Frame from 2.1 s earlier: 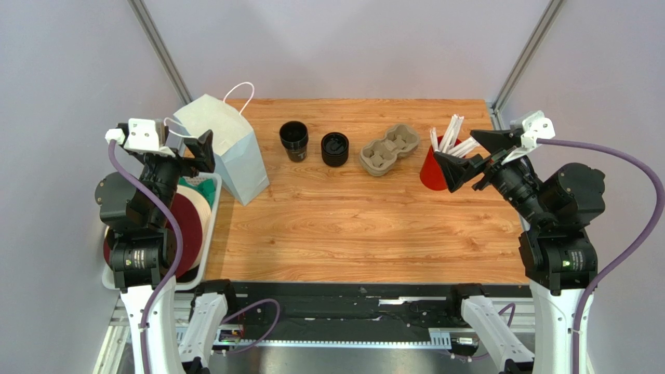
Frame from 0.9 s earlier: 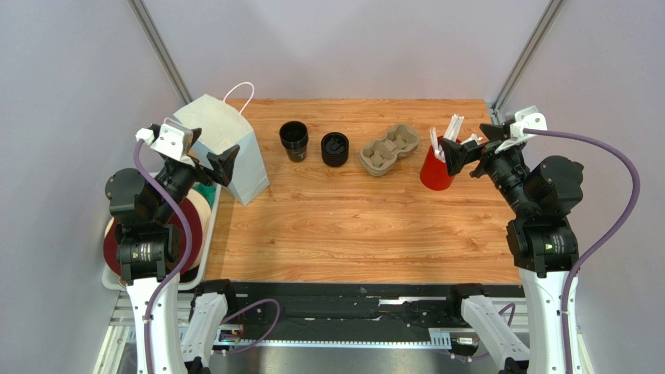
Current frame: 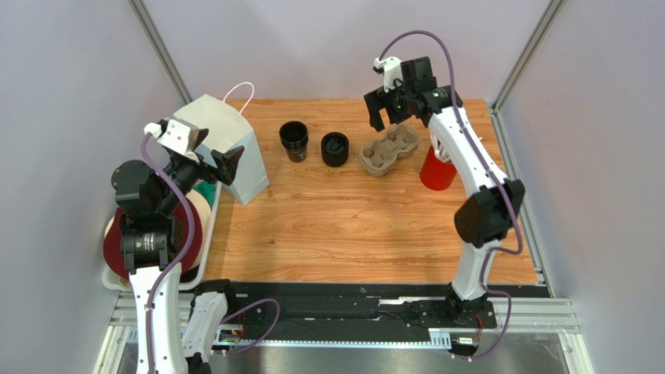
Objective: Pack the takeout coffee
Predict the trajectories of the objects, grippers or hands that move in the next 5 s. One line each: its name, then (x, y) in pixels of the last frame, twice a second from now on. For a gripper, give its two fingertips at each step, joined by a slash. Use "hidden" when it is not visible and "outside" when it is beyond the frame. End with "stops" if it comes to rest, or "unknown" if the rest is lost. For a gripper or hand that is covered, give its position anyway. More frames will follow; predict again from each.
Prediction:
brown pulp cup carrier: (390, 148) (390, 148) (390, 148) (390, 148) (390, 148) (388, 147) (387, 146) (386, 144) (387, 143) (387, 143) (391, 117)
robot's right gripper: (374, 123)/(399, 110) (378, 136)/(397, 126) (386, 146)/(402, 136) (386, 151)/(399, 144) (384, 152)/(396, 145) (386, 150)/(393, 146) (386, 150)/(393, 146) (387, 145)/(393, 141) (386, 146)/(393, 141) (386, 145)/(392, 141) (390, 118)/(396, 114)

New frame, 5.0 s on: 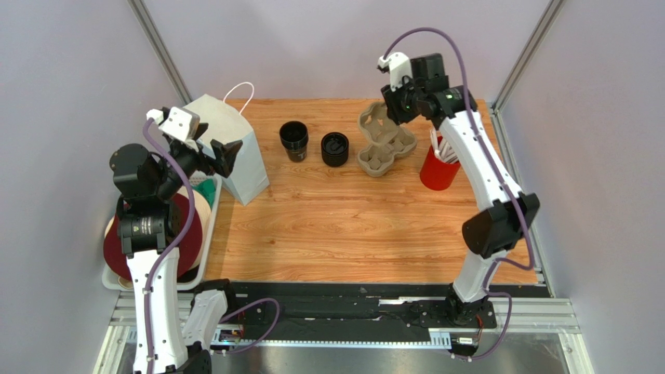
white paper bag: (226, 146) (226, 146) (226, 146) (226, 146) (222, 142) (212, 133) (212, 133) (213, 133) (225, 144) (247, 169) (273, 191)
brown pulp cup carrier: (392, 114) (409, 123) (421, 137) (414, 141) (412, 143) (409, 145) (406, 146) (404, 147) (403, 148) (404, 147) (416, 144)
robot's left gripper: (208, 124)/(240, 139) (218, 119)/(241, 140) (246, 146)/(255, 158) (243, 146)/(250, 155) (241, 145)/(246, 150) (237, 136)/(246, 144) (220, 117)/(237, 131) (228, 127)/(234, 132) (234, 137)/(235, 138) (254, 167)/(254, 167) (288, 203)/(289, 205)
robot's right gripper: (391, 115)/(398, 111) (415, 122)/(422, 116) (419, 141)/(427, 135) (414, 145)/(422, 139) (412, 147)/(419, 140) (408, 149)/(415, 142) (406, 150)/(412, 143) (404, 151)/(411, 145) (404, 152)/(411, 145) (405, 150)/(412, 144) (417, 145)/(425, 139)

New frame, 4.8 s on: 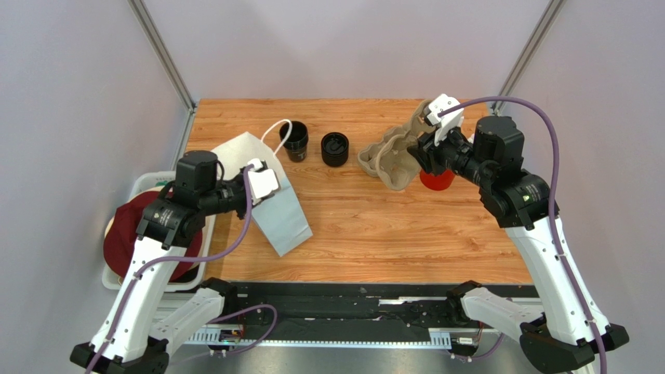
white paper bag: (264, 191) (294, 192) (345, 205) (340, 196) (336, 196) (336, 196) (336, 196) (336, 196) (343, 195) stops
brown pulp cup carrier: (407, 144) (434, 144) (462, 143) (453, 142) (434, 133) (399, 128) (378, 140) (368, 147) (362, 153) (357, 167) (352, 179)
robot's left gripper: (274, 193)/(275, 194) (309, 207)/(309, 207) (354, 229)/(354, 229) (344, 212)/(343, 218) (331, 179)/(330, 214) (276, 125)/(298, 159) (281, 149)/(294, 165) (296, 156)/(296, 156) (313, 151)/(313, 151) stops
robot's right gripper: (409, 148)/(417, 141) (436, 148)/(445, 141) (466, 145)/(477, 140) (457, 143)/(467, 138) (434, 135)/(444, 129) (400, 129)/(407, 120) (376, 137)/(383, 127) (371, 146)/(377, 136) (360, 153)/(365, 142) (359, 166)/(362, 156) (351, 179)/(354, 169)

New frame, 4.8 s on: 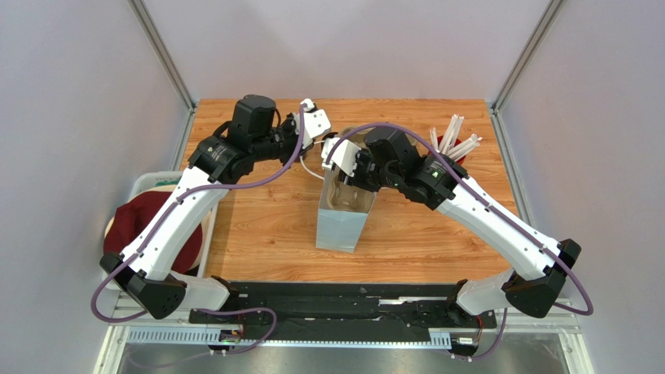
brown pulp cup carrier: (353, 178) (349, 183) (345, 188) (342, 193) (340, 196) (341, 197) (340, 202) (341, 204) (343, 209) (343, 210) (354, 206)
robot's left gripper: (312, 146)/(312, 146) (310, 146)/(310, 146) (305, 139)/(305, 139) (304, 147)/(304, 147) (297, 146)/(297, 146) (296, 145)/(296, 145) (297, 144)/(297, 144) (297, 144)/(298, 144) (299, 145)/(300, 146) (300, 144)/(301, 145) (302, 126)/(302, 126)
robot's right gripper: (353, 176)/(356, 166) (348, 185)/(351, 176) (345, 189)/(348, 181) (340, 202)/(342, 195) (341, 205)/(343, 197) (343, 208)/(345, 199) (342, 211)/(347, 193) (340, 194)/(349, 164) (376, 198)/(385, 160) (379, 202)/(382, 188) (383, 176)/(384, 176)

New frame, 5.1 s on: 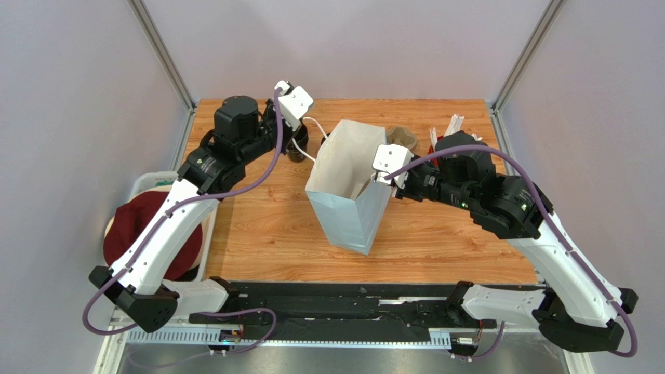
white paper bag: (350, 185) (343, 192) (341, 189) (331, 216) (318, 219) (309, 213) (300, 208) (318, 206) (321, 201) (339, 211) (330, 219)
brown pulp cup carrier: (359, 205) (343, 205) (330, 192) (310, 211) (299, 213) (293, 204) (289, 204) (324, 219) (331, 215) (351, 226) (344, 228)
robot's left gripper: (302, 121)/(302, 121) (306, 138)/(306, 138) (317, 132)/(317, 132) (334, 177)/(334, 177) (329, 177)/(329, 177) (307, 164)/(307, 164) (298, 173)/(298, 173) (290, 140)/(290, 140) (285, 157)/(285, 157) (278, 157)/(278, 157) (277, 167)/(277, 167)
robot's right gripper: (386, 173)/(386, 173) (385, 202)/(385, 202) (394, 233)/(394, 233) (393, 260)/(393, 260) (377, 259)/(377, 259) (357, 249)/(357, 249) (340, 250)/(340, 250) (356, 181)/(356, 181) (348, 183)/(348, 183) (346, 167)/(346, 167) (343, 192)/(343, 192)

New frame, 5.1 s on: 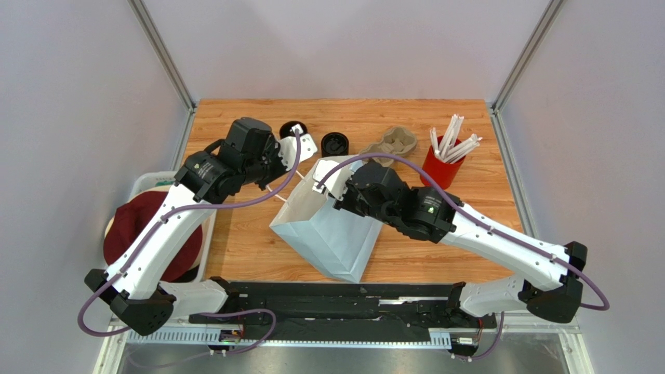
white paper bag: (327, 220) (316, 193) (310, 202) (309, 215) (306, 205) (330, 165) (337, 159) (308, 192) (335, 161) (341, 197) (339, 204)
brown pulp cup carrier: (342, 229) (319, 201) (299, 200) (299, 206) (294, 205) (331, 178) (335, 176) (292, 206) (341, 177) (346, 218) (339, 216)
robot's left gripper: (277, 166)/(277, 166) (280, 134)/(280, 134) (299, 142)/(299, 142) (302, 175)/(302, 175) (302, 166)/(302, 166) (296, 112)/(296, 112) (295, 89)/(295, 89) (293, 163)/(293, 163) (281, 103)/(281, 103) (294, 136)/(294, 136) (294, 136)/(294, 136)
robot's right gripper: (343, 188)/(343, 188) (353, 191)/(353, 191) (366, 239)/(366, 239) (350, 273)/(350, 273) (349, 247)/(349, 247) (369, 156)/(369, 156) (380, 140)/(380, 140) (366, 199)/(366, 199) (374, 152)/(374, 151) (376, 171)/(376, 171) (372, 187)/(372, 187)

